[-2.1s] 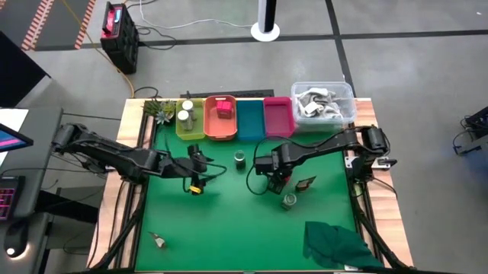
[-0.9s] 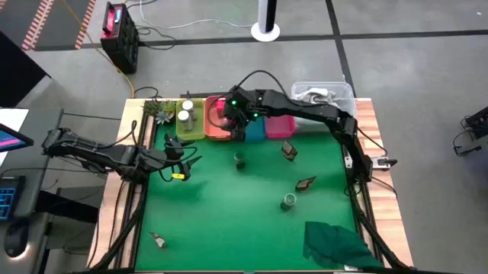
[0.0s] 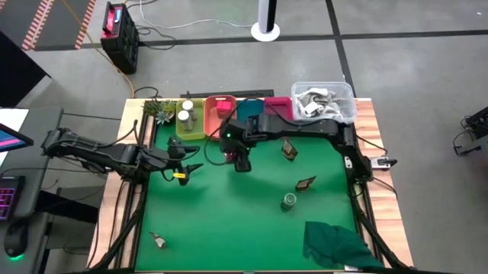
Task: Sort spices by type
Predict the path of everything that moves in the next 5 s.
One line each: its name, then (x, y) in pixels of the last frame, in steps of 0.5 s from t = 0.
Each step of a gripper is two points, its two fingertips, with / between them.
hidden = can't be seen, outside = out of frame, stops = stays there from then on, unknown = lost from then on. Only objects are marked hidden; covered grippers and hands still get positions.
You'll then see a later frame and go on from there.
pink spice box: (232, 156) (233, 176) (233, 183) (232, 183) (235, 183) stops
robot's left gripper: (198, 150)/(203, 164) (203, 161)/(206, 174) (203, 161)/(206, 174) (209, 164)/(212, 178) (210, 163)/(213, 177) (212, 162)/(214, 176) (220, 170)/(222, 185) (238, 169)/(241, 184) (237, 172)/(241, 188) (238, 173)/(241, 190) (239, 177)/(242, 193)
robot's right gripper: (230, 162)/(229, 151) (230, 181)/(228, 171) (233, 192)/(231, 181) (232, 189)/(230, 176) (234, 192)/(230, 178) (235, 189)/(233, 171) (261, 168)/(262, 151) (263, 150)/(270, 133) stops

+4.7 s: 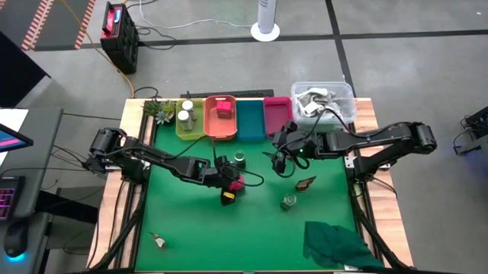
pink spice box: (236, 183) (236, 183) (236, 180) (235, 138) (229, 132) (222, 126) (220, 125) (220, 126) (220, 126) (220, 126) hidden
green-lidded spice jar: (239, 160) (239, 160) (239, 160) (239, 160) (239, 160) (239, 160) (239, 160) (239, 160) (239, 160) (239, 160) (247, 142)
robot's left gripper: (238, 175)/(241, 191) (239, 177)/(241, 192) (239, 176)/(240, 186) (237, 132)/(240, 142) (223, 111)/(226, 120) (221, 121)/(223, 131) (218, 111)/(221, 126) (238, 145)/(240, 162) (241, 151)/(245, 166) (244, 152)/(246, 160) (253, 137)/(255, 146)
robot's right gripper: (262, 153)/(268, 136) (263, 153)/(268, 136) (264, 153)/(270, 137) (269, 147)/(276, 131) (271, 152)/(277, 136) (270, 151)/(276, 135) (270, 151)/(276, 135) (273, 150)/(280, 135) (276, 152)/(283, 136) (277, 152)/(283, 136) (280, 150)/(288, 136)

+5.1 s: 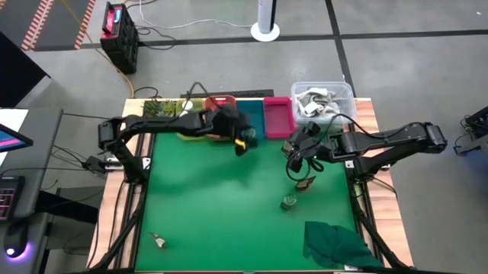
green-lidded spice jar: (249, 137) (247, 108) (248, 111) (249, 114) stops
robot's left gripper: (255, 129)/(257, 138) (248, 100)/(252, 106) (252, 107)/(257, 117) (257, 101)/(261, 116) (270, 157)/(267, 175) (282, 173)/(278, 193) (274, 166)/(272, 186) (238, 160)/(238, 177) (223, 159)/(225, 177) (219, 158)/(223, 176) (217, 159)/(219, 175)
robot's right gripper: (282, 150)/(290, 136) (280, 150)/(288, 136) (281, 150)/(289, 136) (285, 152)/(293, 138) (295, 151)/(304, 137) (299, 143)/(307, 131) (296, 158)/(299, 144) (280, 190)/(279, 173) (284, 208)/(284, 190) (286, 209)/(287, 191) (284, 205)/(285, 193)

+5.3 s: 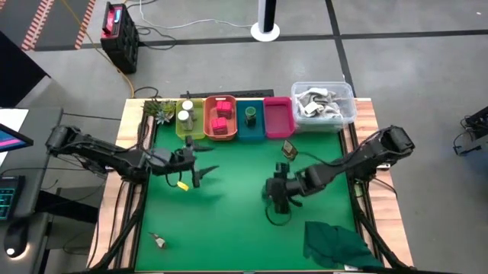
green-lidded spice jar: (268, 193) (248, 148) (248, 135) (250, 127) stops
brown spice packet: (289, 150) (289, 150) (289, 150) (289, 150) (289, 150) (289, 150) hidden hidden hidden hidden (269, 114)
robot's left gripper: (216, 150)/(219, 165) (216, 138)/(219, 154) (214, 137)/(218, 151) stops
robot's right gripper: (268, 195)/(269, 184) (248, 153)/(249, 142) (244, 132)/(246, 122) (245, 129)/(248, 120) (249, 133)/(251, 122) (249, 132)/(252, 121) (273, 143)/(277, 132) (290, 148)/(296, 138) (290, 144)/(293, 139) (289, 144)/(289, 144) (278, 118)/(278, 117)

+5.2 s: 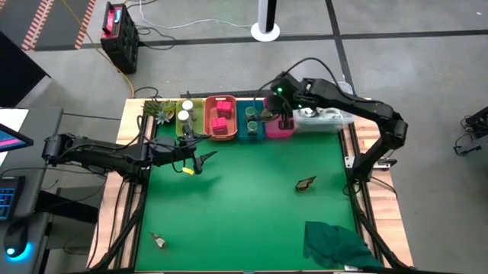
brown spice packet: (269, 114) (271, 104) hidden (274, 110) (277, 111) hidden (277, 111) stops
brown spice packet: (305, 184) (305, 184) (305, 184) (305, 184) (305, 184) (305, 184) (305, 184) (305, 184) (302, 179) (286, 152) (278, 122)
robot's right gripper: (272, 108)/(272, 107) (277, 101)/(277, 100) (277, 107)/(277, 104) (276, 109)/(277, 96) (277, 120)/(279, 106) (277, 148)/(278, 132) (306, 184)/(307, 169) (303, 184)/(303, 171) (302, 179)/(302, 179) (285, 148)/(285, 147) (277, 121)/(277, 121)

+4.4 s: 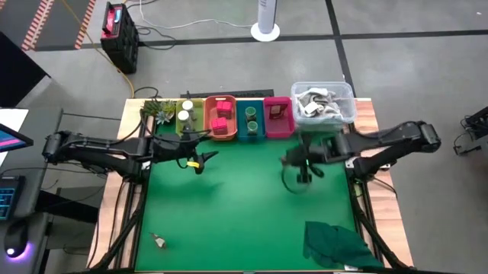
brown spice packet: (288, 160) (279, 122) (275, 123) stops
pale brown spice packet: (158, 241) (158, 241) (158, 241) (158, 241) (158, 241) (158, 241) (158, 241) (158, 241) (160, 240) (177, 229) (210, 202)
robot's left gripper: (214, 138)/(218, 151) (212, 134)/(216, 148) (204, 136)/(208, 150) (200, 142)/(201, 156) (191, 172)/(189, 186) (179, 204)/(174, 221) (158, 223)/(151, 241) (156, 225)/(149, 243) (155, 231)/(150, 241) (163, 228)/(163, 228) (213, 189)/(213, 189)
robot's right gripper: (289, 160)/(289, 160) (280, 121)/(280, 121) (273, 120)/(273, 119) (272, 124)/(274, 115) (268, 128)/(271, 117) (261, 144)/(265, 133) (258, 146)/(263, 135) (252, 152)/(257, 141) (252, 150)/(257, 139) (255, 149)/(261, 139) (274, 154)/(280, 144)

